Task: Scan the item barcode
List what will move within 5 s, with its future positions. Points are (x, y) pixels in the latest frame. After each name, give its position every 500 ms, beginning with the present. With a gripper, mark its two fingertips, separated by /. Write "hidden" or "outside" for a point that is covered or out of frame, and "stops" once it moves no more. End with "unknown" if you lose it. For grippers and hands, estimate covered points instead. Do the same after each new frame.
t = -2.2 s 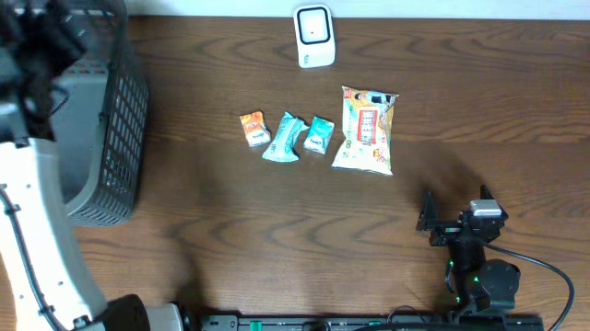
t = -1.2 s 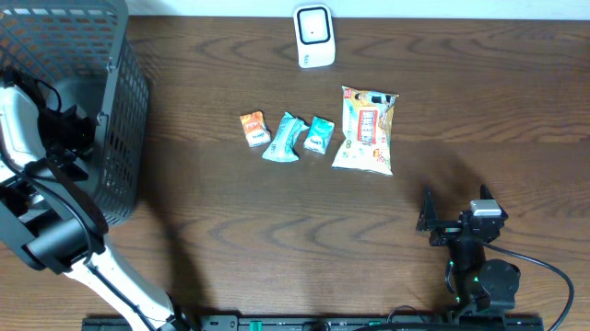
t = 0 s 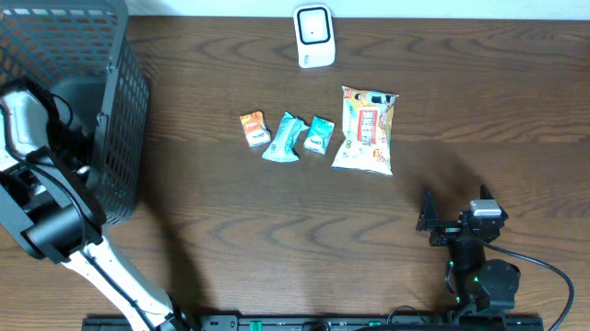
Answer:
dark packet with round white label: hidden hidden hidden hidden (66, 112) (59, 63) (141, 93) (224, 122) (269, 126) (289, 112) (301, 103)
robot's left gripper: (102, 188)/(119, 176) (88, 174)/(119, 147) (111, 191)/(141, 166) (124, 181)/(132, 174) (74, 123)/(81, 115) (10, 34)/(17, 23) (202, 64)/(213, 61) (252, 111)/(262, 111) (260, 114)/(270, 113) (256, 106)/(284, 101) (206, 93)/(239, 86)

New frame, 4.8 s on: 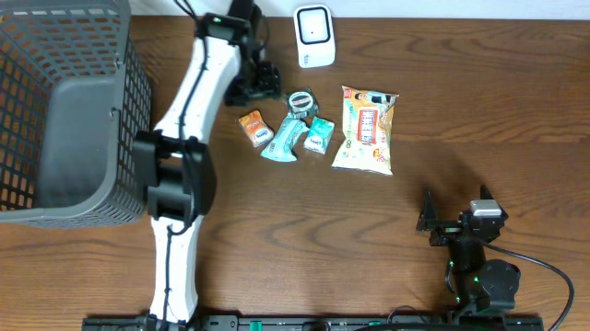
grey plastic basket: (67, 112) (64, 112) (48, 114) (42, 115) stops
robot's left gripper: (243, 101)/(273, 95) (159, 110)/(195, 105) (113, 119)/(150, 112) (103, 123)/(142, 121) (104, 125)/(142, 120) (116, 114)/(155, 107) (167, 152)/(209, 152) (187, 138)/(237, 139) (189, 150)/(237, 151) stops
robot's right gripper: (427, 188)/(477, 186) (427, 188)/(477, 186) (427, 188)/(477, 186) (427, 188)/(477, 186) (427, 188)/(477, 186) (427, 188)/(477, 186) (427, 188)/(477, 186) (427, 188)/(477, 186) (401, 197)/(437, 183) (465, 216)/(495, 179) (415, 138)/(461, 105)

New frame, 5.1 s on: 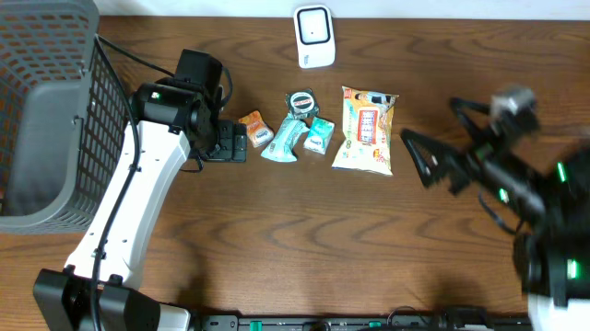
large pale yellow snack bag: (366, 131) (366, 131) (366, 131) (366, 131) (366, 131) (369, 132) (390, 138) (399, 138) (378, 131) (357, 123) (363, 133)
robot's right gripper: (403, 127)/(443, 101) (362, 118)/(383, 123) (335, 127)/(359, 131) (322, 77)/(359, 82) (331, 106)/(366, 108) (338, 132)/(372, 128) (368, 143)/(401, 135) (377, 140)/(410, 130) (394, 139)/(395, 139) (350, 114)/(352, 114) (365, 141)/(368, 143)

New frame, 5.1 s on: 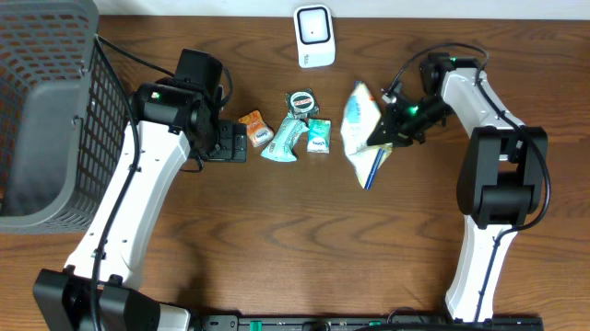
large pale yellow snack bag: (364, 134) (392, 138) (395, 140) (400, 146) (399, 147) (398, 147) (398, 147) (399, 146) (398, 146) (394, 140) (395, 140)
robot's right gripper: (371, 143)/(375, 145) (406, 129)/(421, 131) (389, 146)/(394, 146) (407, 153)/(421, 153) (398, 179)/(403, 180) (388, 134)/(408, 135) (382, 125)/(405, 126) (389, 118)/(413, 118) (388, 163)/(408, 164) (390, 148)/(415, 148) (387, 184)/(414, 181)

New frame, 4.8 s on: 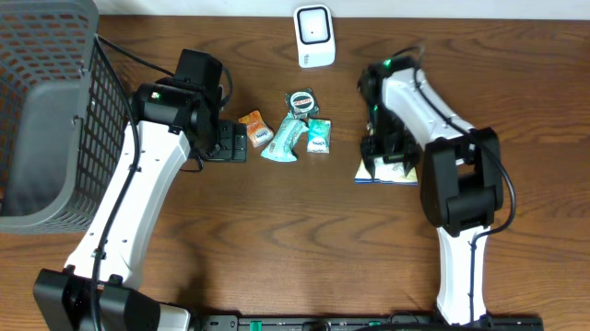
robot's right gripper: (375, 178)/(404, 175) (413, 156)/(442, 157) (403, 154)/(414, 155) (386, 144)/(398, 145) (391, 109)/(405, 110) (395, 112)/(415, 113) (390, 157)/(405, 158) (402, 130)/(446, 134) (404, 124)/(438, 132) (395, 140)/(412, 143) (386, 140)/(386, 140)

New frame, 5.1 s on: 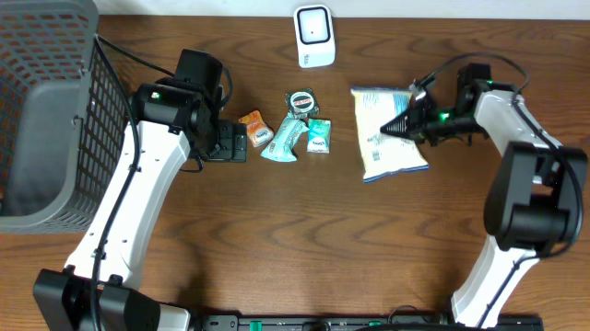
large pale yellow snack bag: (387, 132) (378, 98) (356, 96) (348, 102) (350, 108) (351, 112) (351, 116) (390, 124) (452, 123) (429, 135) (407, 147)
robot's right gripper: (383, 129)/(383, 129) (381, 85)/(381, 85) (339, 102)/(339, 102) (342, 102)/(342, 102) (342, 104)/(342, 104) (346, 111)/(346, 111) (347, 111)/(347, 111) (390, 122)/(390, 122) (455, 122)/(455, 122) (396, 150)/(413, 145) (351, 147)/(381, 142)

